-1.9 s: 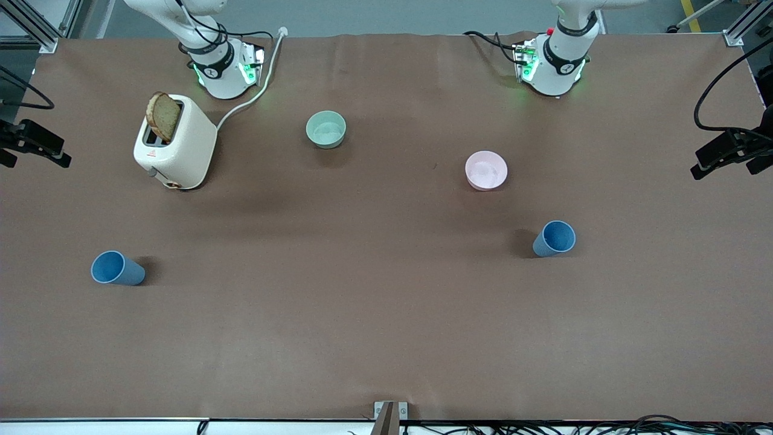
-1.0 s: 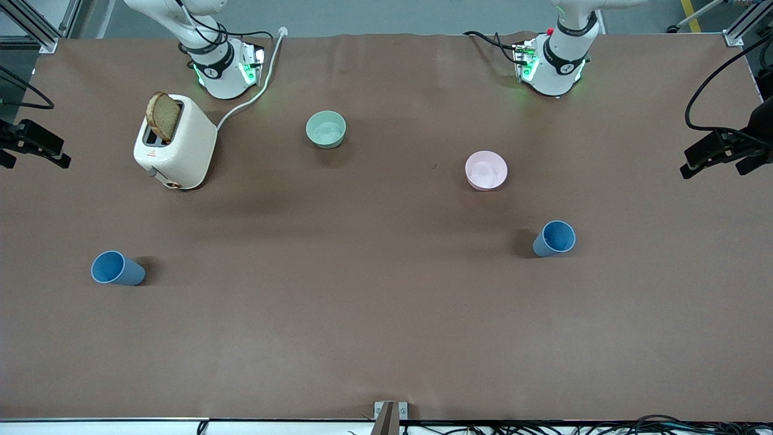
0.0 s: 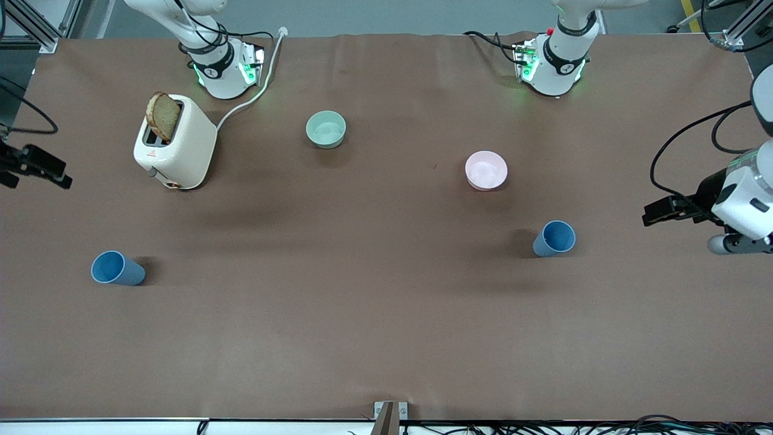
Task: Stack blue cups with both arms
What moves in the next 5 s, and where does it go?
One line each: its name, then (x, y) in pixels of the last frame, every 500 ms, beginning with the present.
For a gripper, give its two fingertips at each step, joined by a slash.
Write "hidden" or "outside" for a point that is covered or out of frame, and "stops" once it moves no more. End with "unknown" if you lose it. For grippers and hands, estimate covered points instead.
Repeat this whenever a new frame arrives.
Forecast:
blue cup: (554, 239) (554, 239) (554, 239) (554, 239) (554, 239) (556, 244) (522, 243) (452, 233) hidden hidden (376, 217)
blue cup: (117, 268) (117, 268) (117, 268) (117, 268) (117, 268) (117, 268) (116, 269) (113, 267) (97, 236) (82, 205) (75, 185)
robot's left gripper: (647, 221)/(693, 218) (606, 235)/(647, 234) (578, 243)/(614, 242) (562, 240)/(595, 239) (561, 243)/(581, 243) (569, 244)/(572, 244) (558, 249)/(561, 249) (456, 236)/(459, 237) (401, 231)/(403, 232) (385, 222)/(387, 224) (398, 215)/(422, 231)
robot's right gripper: (17, 182)/(67, 183) (26, 235)/(70, 237) (45, 250)/(83, 253) (56, 255)/(90, 258) (71, 260)/(102, 262) (83, 259)/(110, 261) (97, 261)/(102, 262) (95, 268)/(97, 268) (78, 251)/(80, 251) (57, 200)/(60, 200) (54, 175)/(56, 175)

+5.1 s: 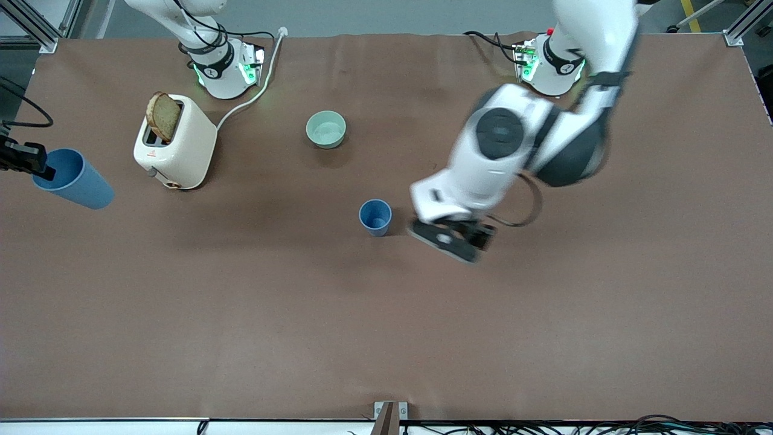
blue cup: (74, 179) (142, 189) (216, 198) (307, 203) (351, 204) (367, 203) (375, 204) (375, 209) stops
robot's left gripper: (430, 228)/(466, 247) (602, 277)/(648, 280) (691, 230)/(745, 227) (701, 205)/(755, 200) (693, 193)/(745, 187) (695, 192)/(746, 186) (687, 190)/(738, 186) (686, 189)/(736, 185) (680, 182)/(730, 178) (672, 181)/(722, 178) (673, 180)/(725, 177)
robot's right gripper: (48, 175)/(50, 175) (92, 175)/(94, 176) (202, 193)/(205, 193) (300, 200)/(303, 200) (343, 198)/(345, 199) (359, 194)/(361, 194) (358, 200)/(360, 200) (354, 203)/(362, 204) (307, 213)/(341, 221) (153, 217)/(193, 230) (57, 208)/(101, 217)

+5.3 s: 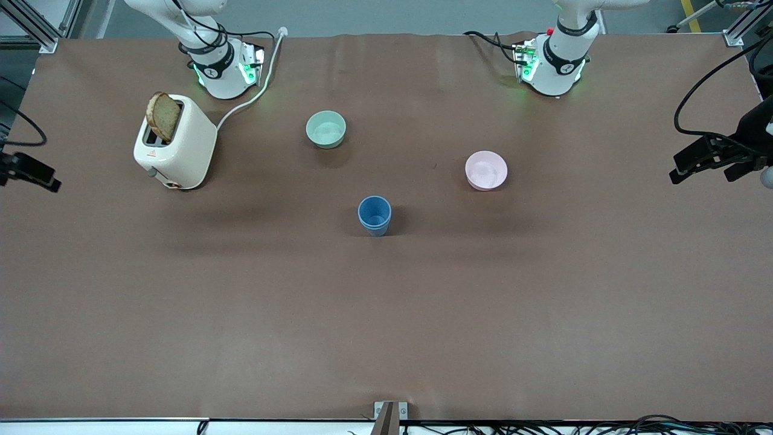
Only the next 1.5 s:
robot's right gripper: (9, 182)/(57, 189) outside/(44, 154) stops

